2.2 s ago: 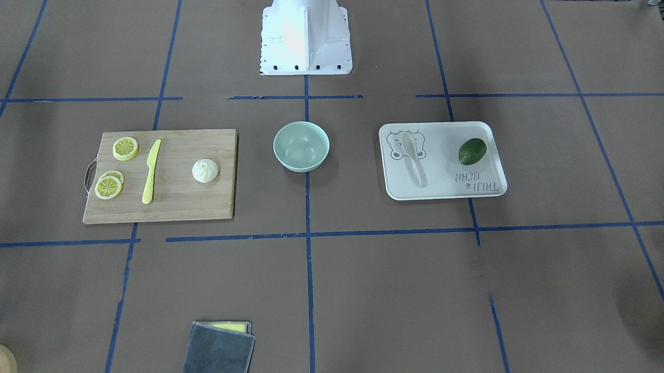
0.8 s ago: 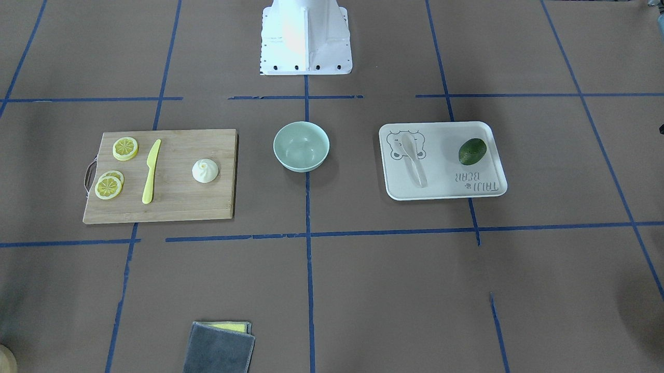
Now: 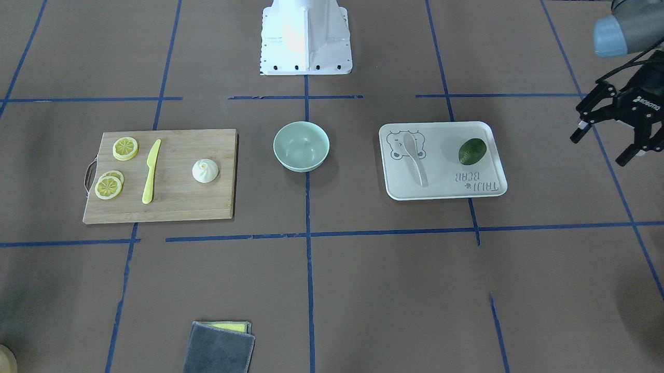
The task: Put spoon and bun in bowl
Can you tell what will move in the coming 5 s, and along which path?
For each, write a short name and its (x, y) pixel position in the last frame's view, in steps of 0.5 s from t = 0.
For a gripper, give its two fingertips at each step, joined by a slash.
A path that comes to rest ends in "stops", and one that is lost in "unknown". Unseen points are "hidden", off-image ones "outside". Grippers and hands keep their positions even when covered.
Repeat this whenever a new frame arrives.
white spoon: (413, 157) (413, 157) (413, 157) (413, 157) (413, 157) (413, 158) (411, 158) (404, 158) (375, 154) (351, 155) (327, 157)
robot's left gripper: (619, 164)/(575, 143) (520, 176)/(480, 166) (453, 164)/(415, 164) (437, 167)/(406, 172) (433, 170)/(406, 175) (429, 169)/(404, 174) (420, 171)/(409, 173) (411, 167)/(406, 168) (377, 168)/(372, 170) (334, 171)/(329, 174) (320, 163)/(314, 166)

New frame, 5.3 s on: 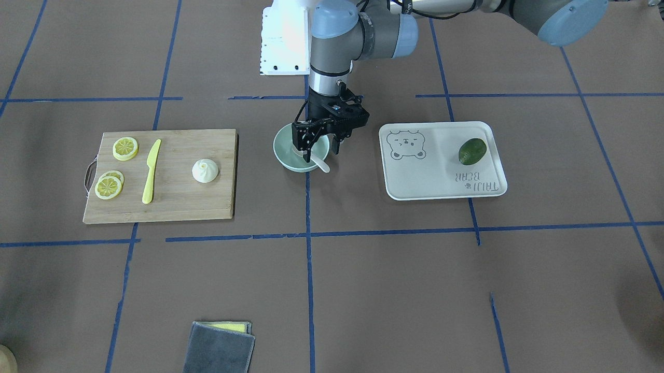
white round bun: (205, 170) (205, 170) (205, 170) (205, 170) (205, 170) (205, 170) (215, 168) (248, 159) (281, 151) (305, 143) (306, 136)
robot's left gripper: (332, 156)/(308, 163) (386, 152)/(347, 149) (549, 184)/(503, 171) outside outside outside stops
robot's right gripper: outside outside (60, 165)/(10, 188) (179, 159)/(134, 175) (229, 145)/(189, 157) (215, 161)/(188, 166) (215, 163)/(190, 168) (213, 162)/(209, 163) (263, 148)/(259, 149) (310, 138)/(300, 140) (316, 135)/(282, 141)

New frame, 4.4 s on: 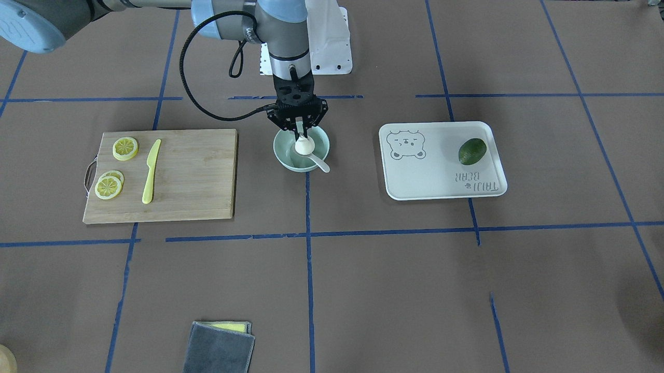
robot's right gripper: (304, 140)/(298, 140) (317, 135)/(288, 140) (271, 163)/(229, 173) (90, 214)/(35, 236) outside outside outside stops

